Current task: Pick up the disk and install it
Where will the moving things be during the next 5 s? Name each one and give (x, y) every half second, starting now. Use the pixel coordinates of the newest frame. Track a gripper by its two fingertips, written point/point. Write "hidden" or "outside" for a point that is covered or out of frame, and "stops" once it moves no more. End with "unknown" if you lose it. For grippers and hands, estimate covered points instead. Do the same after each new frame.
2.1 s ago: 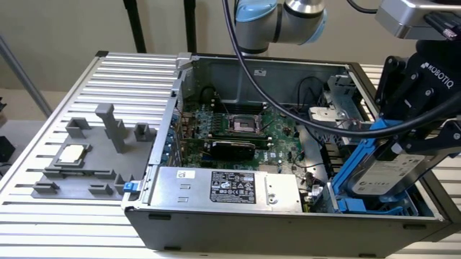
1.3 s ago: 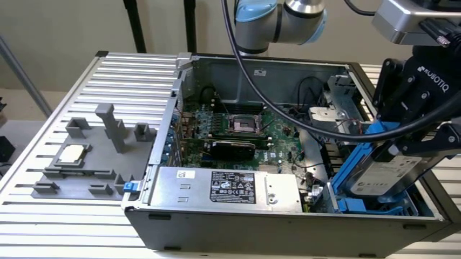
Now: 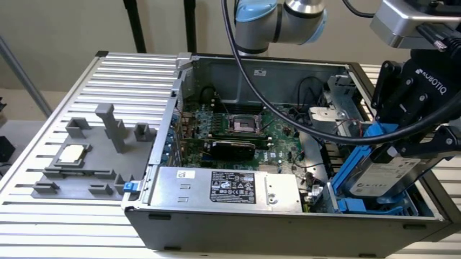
hard disk in blue caddy: (384, 165) (368, 187) (358, 199) stops
gripper: (372, 145)/(380, 159) (371, 144)/(380, 160) (371, 142)/(381, 162) (376, 142)/(387, 161) (382, 142)/(393, 160) (385, 148)/(389, 154) (387, 151)/(387, 151) (387, 151)/(387, 151) (387, 151)/(387, 151) (388, 151)/(389, 151) (403, 153)/(403, 153)

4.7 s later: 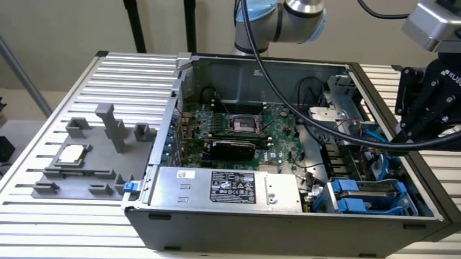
gripper: (394, 151)/(394, 151) (405, 154)/(405, 155) (401, 158)/(401, 158) (393, 161)/(393, 162) (388, 165)/(388, 165) (384, 167)/(384, 167) (378, 166)/(378, 166) (376, 162)/(376, 162) (378, 162)/(378, 162) (375, 159)/(378, 164) (369, 153)/(378, 170)

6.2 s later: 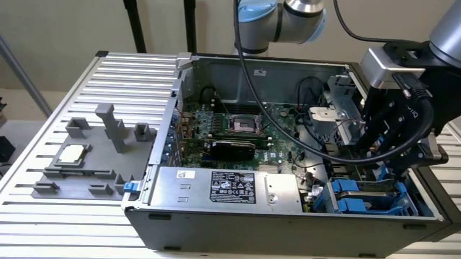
gripper: (361, 149)/(370, 167) (365, 143)/(374, 161) (376, 138)/(385, 156) (390, 132)/(400, 150) (401, 131)/(411, 150) (409, 139)/(420, 159) (417, 153)/(428, 174) (422, 167)/(434, 190) (418, 173)/(430, 196) (407, 175)/(419, 197) (402, 175)/(414, 197)

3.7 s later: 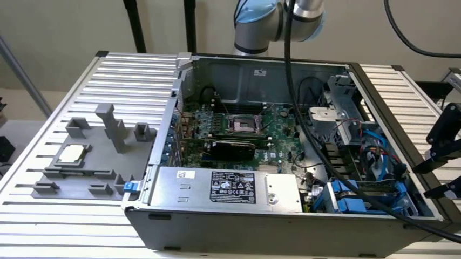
gripper: (422, 171)/(434, 194) (413, 174)/(425, 197) (405, 175)/(416, 197) (401, 175)/(414, 198) (399, 176)/(413, 199) (395, 178)/(410, 200) (393, 179)/(409, 200) (392, 178)/(408, 199) (391, 173)/(407, 194) (392, 170)/(408, 190) (394, 170)/(410, 190)

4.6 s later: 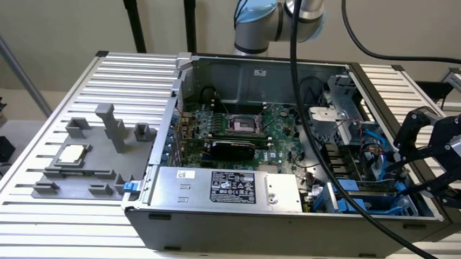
gripper: (392, 170)/(408, 190) (394, 170)/(410, 190) (394, 171)/(411, 190) (393, 170)/(410, 189) (391, 168)/(407, 186) (391, 168)/(403, 181) (390, 166)/(402, 178) (394, 169)/(398, 173) (392, 169)/(396, 173) (380, 169)/(383, 173) (373, 169)/(376, 173)

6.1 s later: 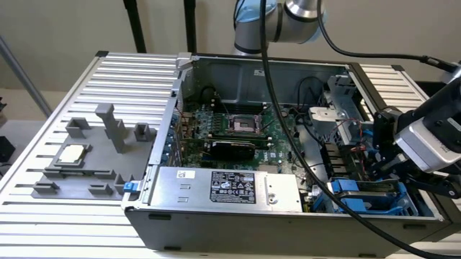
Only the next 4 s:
gripper: (377, 169)/(380, 174) (377, 170)/(380, 174) (373, 171)/(377, 175) (372, 172)/(375, 177) (373, 173)/(377, 177) (376, 173)/(379, 178) (378, 174)/(381, 179) (380, 177)/(382, 181) (380, 179)/(383, 184)

